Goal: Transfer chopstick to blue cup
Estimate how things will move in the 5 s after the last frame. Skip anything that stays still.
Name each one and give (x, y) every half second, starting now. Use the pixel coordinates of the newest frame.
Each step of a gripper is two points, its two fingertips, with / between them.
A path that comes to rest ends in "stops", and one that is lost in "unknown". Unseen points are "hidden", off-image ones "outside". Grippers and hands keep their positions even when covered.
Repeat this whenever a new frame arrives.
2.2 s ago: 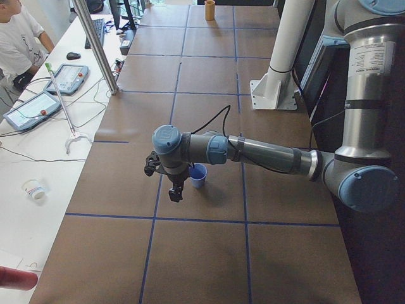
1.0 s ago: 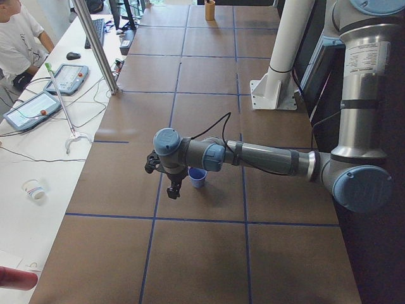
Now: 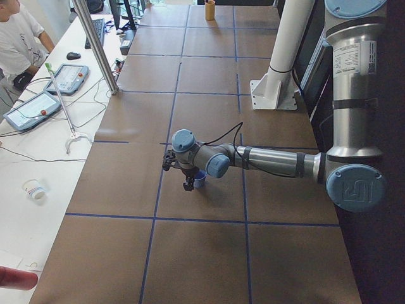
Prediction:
blue cup: (198, 175) (197, 150) (195, 124) (194, 99) (204, 82) (208, 82) (208, 85) stops
robot's left gripper: (192, 188)/(197, 172) (197, 185)/(198, 180) (186, 156)/(187, 155) (195, 103)/(195, 103) (206, 83)/(206, 83) (210, 86)/(210, 85) (210, 88)/(210, 87) (208, 83)/(207, 73) (206, 81)/(206, 68) stops

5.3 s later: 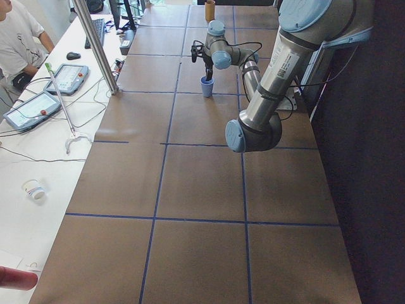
pink chopstick: hidden hidden hidden hidden hidden (196, 7) (199, 40) (202, 63) (205, 69) (205, 73) (204, 76)
robot's left gripper: (207, 80)/(207, 68) (208, 81)/(207, 68) (208, 81)/(207, 68) (208, 81)/(207, 68) (202, 75)/(202, 61) (189, 70)/(188, 55) (186, 69)/(186, 55) (186, 70)/(186, 55) (186, 70)/(186, 56) (186, 74)/(186, 60) (180, 96)/(183, 82)
robot's right gripper: (206, 3)/(204, 0) (205, 3)/(204, 1) outside outside outside outside (185, 29)/(185, 29) (195, 53)/(195, 53) (200, 61)/(200, 60) (205, 65)/(204, 63) (200, 46)/(201, 43)

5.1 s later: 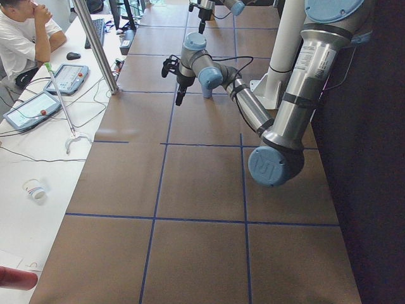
robot's left gripper: (178, 105)/(183, 92) (164, 152)/(175, 138) (154, 200)/(169, 183) (164, 218)/(176, 197) (172, 213)/(181, 191) (176, 215)/(185, 193) (178, 218)/(187, 196) (175, 215)/(185, 194) (178, 214)/(188, 193) (176, 211)/(186, 189) (175, 203)/(185, 182)
robot's right gripper: (199, 42)/(200, 38) (201, 18)/(199, 12) (206, 4)/outside (207, 3)/outside (204, 2)/outside (202, 5)/outside (201, 5)/outside (201, 5)/outside (200, 5)/outside (202, 5)/outside (205, 6)/(202, 1)

